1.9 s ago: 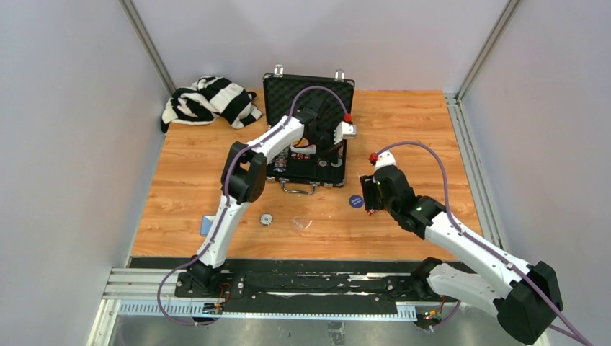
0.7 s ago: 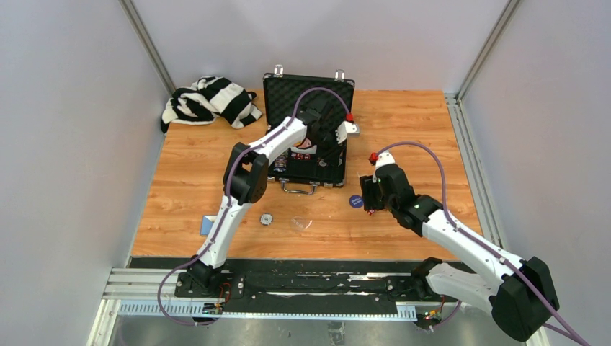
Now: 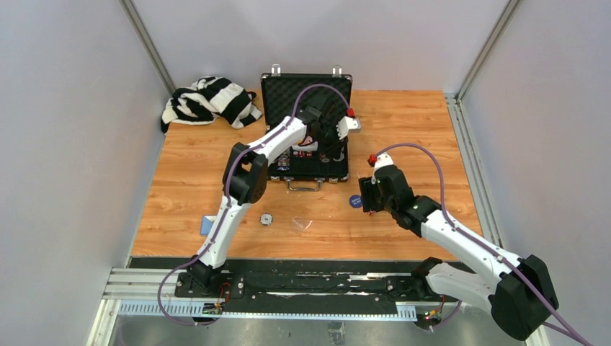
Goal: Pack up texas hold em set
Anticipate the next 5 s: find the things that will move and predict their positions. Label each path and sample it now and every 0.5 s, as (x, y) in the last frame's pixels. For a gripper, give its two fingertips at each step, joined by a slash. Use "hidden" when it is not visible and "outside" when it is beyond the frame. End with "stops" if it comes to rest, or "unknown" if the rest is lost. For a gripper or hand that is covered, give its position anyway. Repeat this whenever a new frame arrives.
robot's left gripper: (338, 153)/(339, 157) (338, 140)/(340, 145) (326, 110)/(330, 115) (283, 149)/(290, 152) (260, 165)/(268, 167) (261, 170)/(269, 172) (264, 172)/(271, 174) (242, 172)/(267, 168) (224, 200)/(241, 183) stops
robot's right gripper: (362, 198)/(378, 194) (362, 198)/(377, 194) (359, 198)/(370, 195) (341, 158)/(341, 158) (336, 159)/(337, 159) (339, 155)/(339, 155) (334, 152)/(335, 152) (293, 191)/(304, 184) (269, 220)/(282, 205) (262, 227)/(274, 211) (262, 231)/(272, 216)

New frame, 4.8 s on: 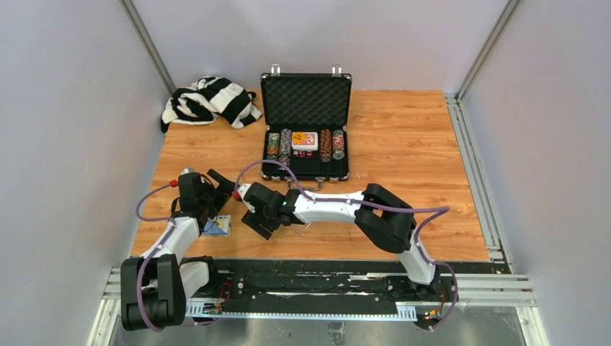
robot's left gripper: (223, 203)/(238, 184) (224, 204)/(238, 185) (225, 203)/(239, 185) (226, 202)/(240, 185) (245, 197)/(259, 186) (266, 196)/(274, 190) (276, 199)/(282, 193) (285, 196)/(288, 191) (287, 196)/(288, 194) (288, 196)/(288, 195) (288, 172)/(289, 171)
robot's right gripper: (262, 232)/(272, 217) (259, 229)/(269, 215) (261, 225)/(268, 216) (264, 223)/(270, 215) (280, 212)/(287, 205) (282, 204)/(289, 196) (281, 202)/(289, 194) (281, 202)/(288, 194) (282, 201)/(289, 193) (282, 202)/(291, 193) (300, 193)/(312, 183)

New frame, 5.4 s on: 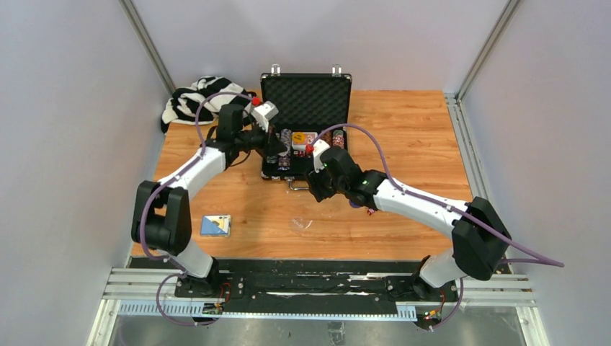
robot's left gripper: (286, 148)/(287, 148) (276, 167)/(276, 168) (276, 163)/(276, 164) (277, 162)/(277, 163) (277, 154)/(278, 155) (277, 152)/(277, 153) (276, 155)/(277, 156) (272, 162)/(272, 163) (268, 154)/(268, 154) (270, 150)/(271, 151) (273, 131)/(274, 132)

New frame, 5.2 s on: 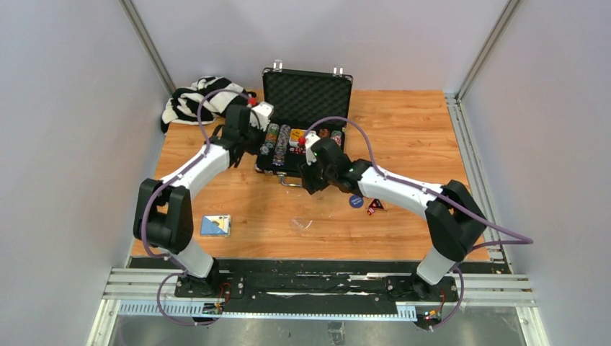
robot's left gripper: (260, 143)/(261, 144) (223, 167)/(224, 166) (221, 168)/(222, 168) (225, 168)/(226, 167) (226, 176)/(227, 175) (226, 175)/(227, 174) (228, 176)/(229, 176) (235, 175)/(237, 174) (239, 175)/(241, 174) (249, 170)/(250, 170) (259, 154)/(260, 153)
robot's right gripper: (304, 185)/(314, 178) (270, 154)/(280, 146) (271, 154)/(281, 143) (265, 151)/(275, 138) (258, 152)/(268, 139) (265, 154)/(274, 142) (267, 152)/(275, 139) (274, 144)/(283, 132) (274, 142)/(284, 130) (277, 128)/(289, 116) (307, 129)/(321, 120)

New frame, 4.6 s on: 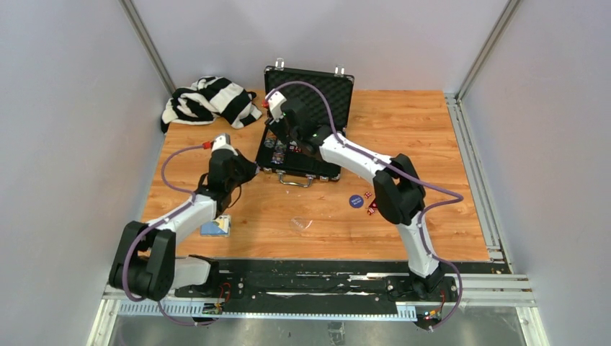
robot's left gripper: (254, 164)/(255, 164) (258, 151)/(259, 150) (255, 141)/(256, 140) (235, 132)/(237, 132) (235, 148)/(236, 148) (230, 165)/(231, 164) stops
robot's right gripper: (280, 130)/(292, 118) (311, 130)/(326, 121) (320, 134)/(334, 128) (344, 146)/(356, 144) (318, 163)/(321, 162) (301, 163)/(302, 163) (307, 169)/(307, 168) (309, 170)/(310, 169) (307, 170)/(307, 170) (308, 172)/(308, 171) (315, 180)/(316, 180)

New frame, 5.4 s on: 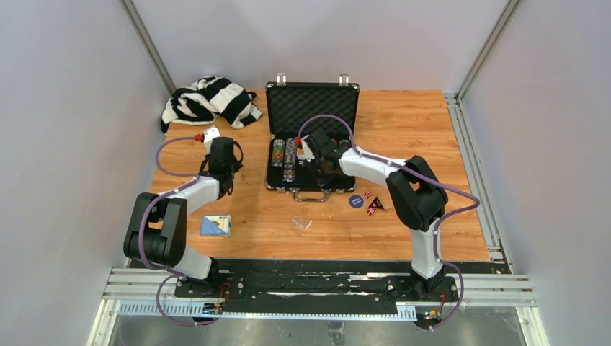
robot's left gripper: (230, 161)/(231, 160) (238, 159)/(239, 159) (276, 158)/(277, 159) (285, 169)/(284, 170) (282, 179)/(282, 180) (282, 173)/(282, 174) (282, 167)/(282, 168) (280, 167)/(280, 171) (279, 165)/(279, 169) (280, 150)/(280, 155) (277, 134)/(279, 139)
robot's right gripper: (320, 185)/(320, 185) (323, 181)/(324, 180) (324, 176)/(326, 175) (331, 183)/(332, 182) (330, 182)/(332, 181) (329, 184)/(330, 183) (328, 185)/(329, 184) (328, 186)/(329, 185) (327, 186)/(329, 185) (328, 187)/(329, 185) (339, 184)/(341, 183)

